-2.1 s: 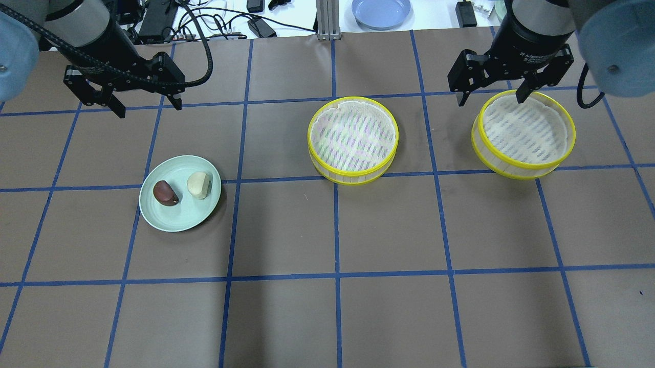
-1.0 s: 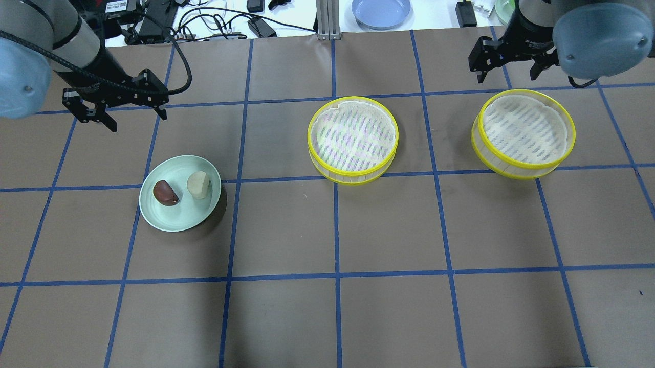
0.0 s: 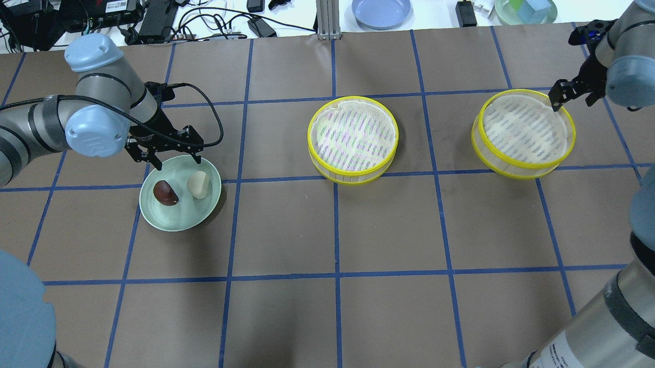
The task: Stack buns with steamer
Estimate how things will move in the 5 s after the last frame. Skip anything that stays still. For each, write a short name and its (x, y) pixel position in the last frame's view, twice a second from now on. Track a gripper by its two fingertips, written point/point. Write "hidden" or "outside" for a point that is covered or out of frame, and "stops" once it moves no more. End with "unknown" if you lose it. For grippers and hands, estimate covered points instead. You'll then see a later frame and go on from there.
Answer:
white bun: (199, 185) (199, 185) (206, 164) (214, 140) (249, 113) (306, 118) (327, 121) (336, 123) (343, 129) (343, 129) hidden
yellow-rimmed steamer basket: (524, 134) (524, 134) (525, 132) (526, 130) (528, 126) (517, 118) (503, 113) (492, 111) (462, 112) (404, 113) (353, 119)
robot's left gripper: (162, 167)/(198, 161) (178, 179)/(209, 174) (191, 181)/(200, 180) (200, 143)/(203, 142) (263, 103)/(265, 101) (314, 111)/(316, 109) (317, 127)/(331, 113) (310, 128)/(337, 104) (261, 119)/(294, 101) (158, 137)/(197, 127) (138, 179)/(175, 162)
robot's right gripper: (554, 106)/(588, 101) (563, 121)/(583, 118) (560, 124)/(568, 123) (564, 121)/(567, 121) (569, 117)/(572, 116) (563, 114)/(567, 114) (547, 106)/(550, 106) (541, 105)/(544, 105) (515, 106)/(519, 106) (435, 116)/(439, 116) (397, 123)/(400, 123)

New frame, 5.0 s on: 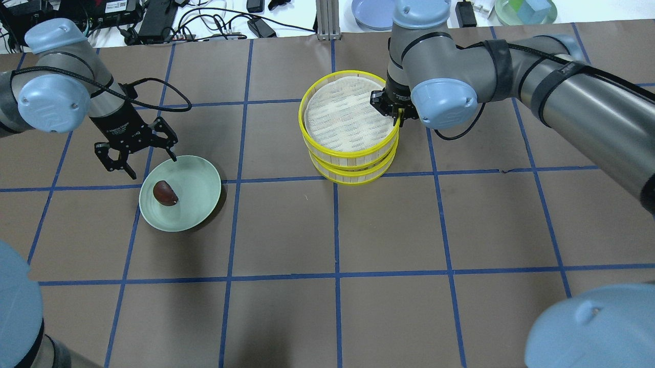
brown bun: (165, 193) (165, 193) (165, 193) (164, 183) (160, 165) (182, 140) (213, 115) (261, 98) (301, 98) (326, 101) (331, 106)
robot's left gripper: (139, 182)/(175, 164) (151, 198)/(185, 180) (155, 202)/(187, 186) (162, 196)/(173, 191) (159, 173)/(166, 170) (167, 141)/(172, 139) (211, 116)/(215, 113) (259, 100)/(262, 97) (314, 100)/(317, 96) (326, 111)/(337, 93) (315, 110)/(338, 75)
robot's right gripper: (397, 123)/(400, 123) (401, 122)/(404, 123) (397, 124)/(400, 124) (396, 124)/(399, 125) (397, 129)/(400, 130) (400, 131)/(403, 132) (401, 129)/(405, 129) (390, 108)/(423, 112) (419, 97)/(467, 94) (439, 103)/(488, 95) (439, 103)/(489, 95)

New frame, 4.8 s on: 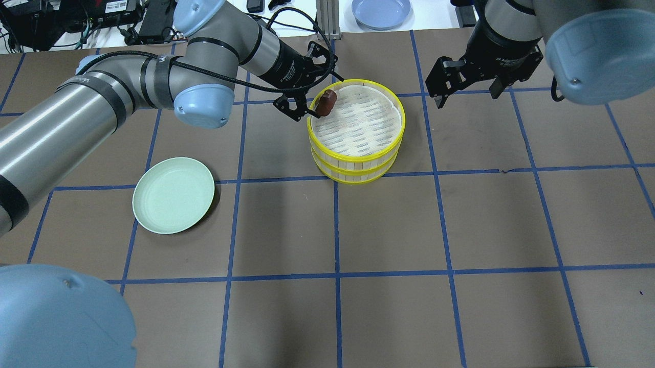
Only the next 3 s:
brown bun: (325, 103) (338, 108) stops
robot's left gripper: (321, 113)/(340, 83) (299, 103)/(326, 70) (231, 96)/(268, 77) (157, 109)/(204, 99) (122, 117)/(173, 107) (123, 123)/(174, 112) (124, 125)/(174, 115)

